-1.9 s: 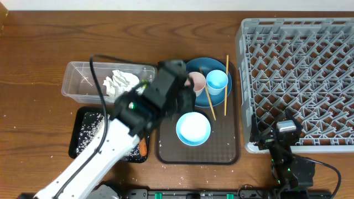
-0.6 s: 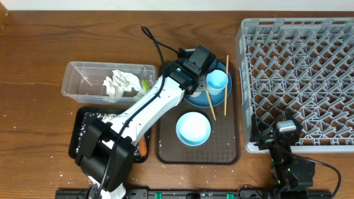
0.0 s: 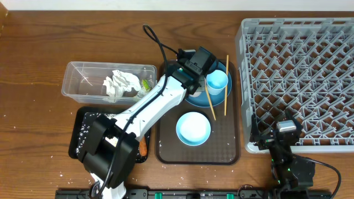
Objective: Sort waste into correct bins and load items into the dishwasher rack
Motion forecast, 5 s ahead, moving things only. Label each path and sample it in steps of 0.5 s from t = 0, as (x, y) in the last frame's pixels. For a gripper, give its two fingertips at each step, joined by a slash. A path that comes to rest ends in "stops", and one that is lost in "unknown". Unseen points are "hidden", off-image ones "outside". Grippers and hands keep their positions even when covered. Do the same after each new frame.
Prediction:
pink cup: (196, 84) (196, 84) (196, 84) (196, 84) (196, 84) (196, 84) (196, 84) (195, 84) (187, 74) (186, 95) (192, 87)
robot's left gripper: (181, 82)/(193, 81) (179, 86)/(191, 85) (170, 86)/(183, 85) (151, 106)/(168, 106) (159, 106)/(176, 105) (181, 82)/(197, 80) (175, 86)/(186, 83) (182, 85)/(184, 84) (173, 74)/(174, 74) (171, 94)/(172, 94) (177, 84)/(178, 84)
robot's right gripper: (252, 116)/(283, 110) (252, 116)/(283, 110) (252, 116)/(283, 110) (252, 116)/(283, 110) (252, 116)/(283, 110) (252, 116)/(283, 110) (252, 116)/(283, 110) (252, 116)/(283, 110) (252, 116)/(283, 110) (252, 116)/(283, 110) (239, 126)/(259, 112)

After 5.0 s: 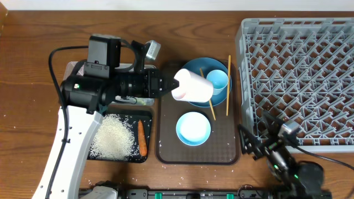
pink cup: (192, 87) (200, 84) (203, 92) (207, 97) (210, 101) (213, 103) (214, 100) (222, 96) (251, 85) (272, 74) (284, 62)
robot's left gripper: (177, 84)/(178, 84) (185, 81)/(185, 81) (188, 85)/(188, 85) (193, 90)/(193, 90) (199, 96)/(200, 96) (201, 97)/(201, 97) (198, 93)/(202, 94) (177, 83)/(186, 83) (170, 81)/(181, 80) (167, 81)/(182, 80) (165, 81)/(185, 80)
robot's right gripper: (239, 126)/(259, 112) (232, 155)/(230, 123) (229, 133)/(225, 107) (232, 131)/(228, 98) (228, 120)/(224, 93) (221, 119)/(217, 99) (221, 115)/(218, 99) (232, 108)/(230, 92) (259, 92)/(261, 81) (281, 84)/(283, 78) (289, 68)/(290, 68)

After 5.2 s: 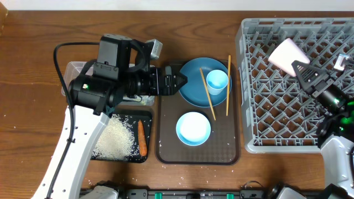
pink cup: (289, 57) (289, 63) (282, 69) (268, 76) (262, 80) (261, 86) (260, 91) stops
robot's left gripper: (164, 81)/(186, 80) (164, 81)/(186, 80) (164, 81)/(186, 80) (164, 81)/(186, 80) (164, 81)/(186, 80) (164, 81)/(186, 80) (164, 81)/(186, 80) (164, 81)/(186, 80) (171, 80)/(193, 78) (172, 87)/(196, 82) (183, 88)/(203, 83)
robot's right gripper: (294, 62)/(294, 65) (291, 75)/(295, 83) (273, 69)/(289, 72) (262, 75)/(278, 76) (258, 78)/(273, 79) (257, 81)/(278, 83) (254, 83)/(277, 85) (255, 85)/(283, 87) stops

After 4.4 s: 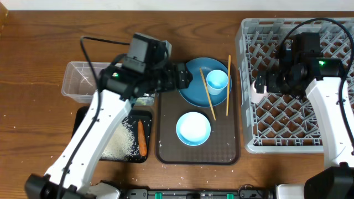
robot's left gripper: (168, 83)/(192, 78) (180, 90)/(200, 85) (197, 88)/(216, 85) (170, 80)/(190, 74) (119, 83)/(141, 73) (166, 77)/(186, 72) (198, 83)/(215, 80) (202, 82)/(212, 81) (204, 80)/(211, 79) (205, 80)/(210, 79) (207, 79)/(210, 78)

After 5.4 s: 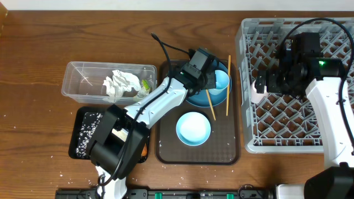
light blue cup: (218, 82) (218, 73) (213, 53) (200, 58) (193, 64) (196, 68) (197, 71) (197, 71) (197, 71) (196, 69) (207, 68)
robot's left gripper: (207, 78)/(208, 78) (207, 67)/(209, 67) (196, 51)/(197, 51) (176, 56)/(177, 56) (176, 60)/(177, 60) (179, 64)/(179, 64) (182, 69)/(182, 68) (181, 68)/(181, 68) (182, 72)/(182, 72) (181, 72)/(182, 71) (162, 81)/(174, 75)
robot's right gripper: (255, 85)/(284, 87) (255, 85)/(284, 87) (255, 85)/(284, 87) (261, 75)/(291, 75) (239, 76)/(262, 81) (224, 89)/(224, 78) (209, 99)/(202, 79) (207, 85)/(203, 73) (207, 84)/(202, 68) (203, 83)/(200, 70) (212, 65)/(213, 57)

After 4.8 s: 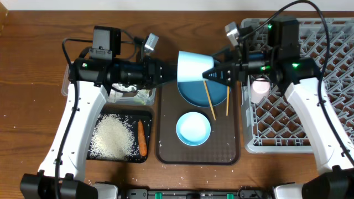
light blue cup: (195, 67) (226, 69) (259, 88) (276, 107) (274, 113) (269, 115) (264, 117) (264, 117) (264, 117) (264, 119) (264, 120)
robot's left gripper: (174, 78)/(179, 75) (151, 82)/(170, 75) (147, 83)/(168, 75) stops
robot's right gripper: (205, 73)/(204, 62) (227, 65)/(232, 64) (264, 87)/(278, 89) (277, 111)/(294, 114) (269, 116)/(285, 120) (263, 116)/(289, 122) (257, 104)/(277, 107) (265, 99)/(272, 99) (265, 101)/(267, 101) (267, 117)/(268, 117) (260, 114)/(264, 115)

